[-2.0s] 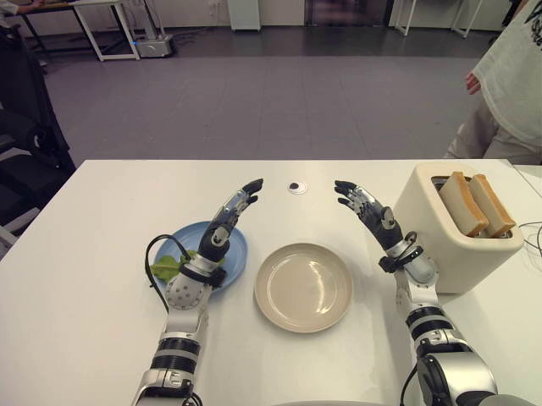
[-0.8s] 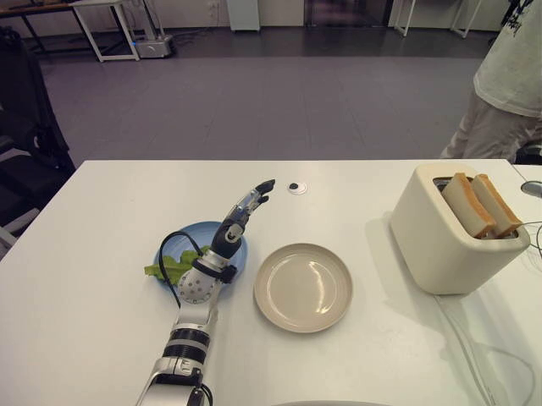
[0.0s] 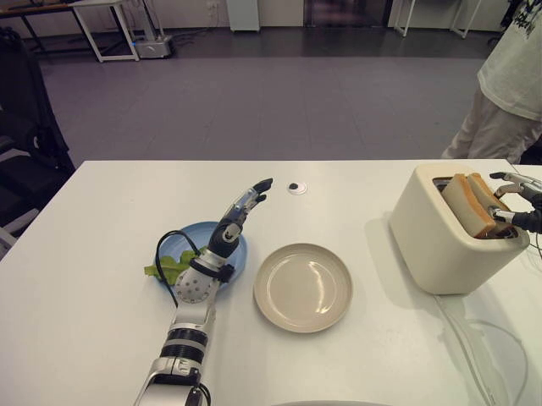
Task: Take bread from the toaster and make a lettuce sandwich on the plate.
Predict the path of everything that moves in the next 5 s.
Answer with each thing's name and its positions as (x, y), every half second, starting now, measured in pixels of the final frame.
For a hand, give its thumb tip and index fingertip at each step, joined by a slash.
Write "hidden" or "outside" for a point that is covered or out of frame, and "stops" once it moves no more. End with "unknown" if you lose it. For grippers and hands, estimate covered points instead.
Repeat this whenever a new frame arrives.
slice of bread: (486, 211) (517, 135) (331, 238) (303, 280) (304, 287) stops
green lettuce leaf: (184, 267) (184, 267) (184, 267) (194, 268) (202, 269) (242, 271) (282, 273) (314, 275) stops
left robot hand: (230, 233)/(272, 179) (229, 233)/(271, 179) (229, 232)/(271, 178) (210, 230)/(228, 180) (187, 273)/(188, 251) (229, 274)/(231, 249) (271, 276)/(275, 247) (303, 278)/(308, 245) (298, 279)/(305, 237) (295, 279)/(302, 231) (293, 280)/(299, 231)
right robot hand: (490, 211)/(495, 195) outside (346, 217)/(339, 203) (308, 257)/(301, 240) (314, 241)/(296, 221) (321, 235)/(301, 211) (329, 228)/(306, 202) (352, 220)/(331, 192) (437, 210)/(432, 178) (474, 211)/(482, 178) (463, 203)/(475, 177)

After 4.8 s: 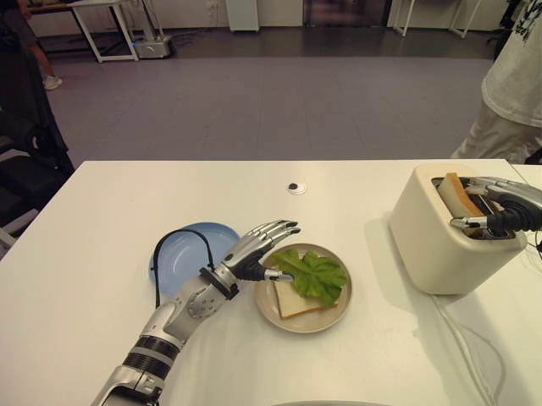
slice of bread: (304, 287) (304, 287) (304, 287) (302, 290) (302, 292) (303, 293) (303, 269) (302, 246) (302, 227) stops
slice of bread: (458, 211) (471, 188) (375, 234) (306, 284) (307, 289) (313, 295) (312, 271) (311, 246) (310, 227) stops
green lettuce leaf: (314, 275) (314, 275) (314, 275) (313, 277) (312, 278) (313, 279) (311, 256) (310, 234) (309, 216) stops
beige plate: (303, 288) (303, 288) (303, 288) (302, 290) (302, 291) (304, 293) (304, 269) (303, 245) (303, 226) stops
left robot hand: (293, 278)/(300, 230) (292, 282)/(299, 233) (272, 271)/(276, 216) (259, 263)/(260, 202) (266, 274)/(270, 215) (246, 331)/(256, 314) (258, 310)/(266, 295) (269, 290)/(276, 276) (272, 268)/(280, 247) (238, 247)/(262, 188) (205, 242)/(252, 183)
right robot hand: (451, 222)/(466, 190) (481, 174)/(489, 158) (381, 214)/(382, 200) (306, 260)/(303, 247) (313, 254)/(289, 233) (379, 321)/(361, 307) (359, 302)/(345, 289) (339, 284)/(330, 270) (329, 260)/(320, 243) (360, 216)/(333, 187) (389, 193)/(343, 162)

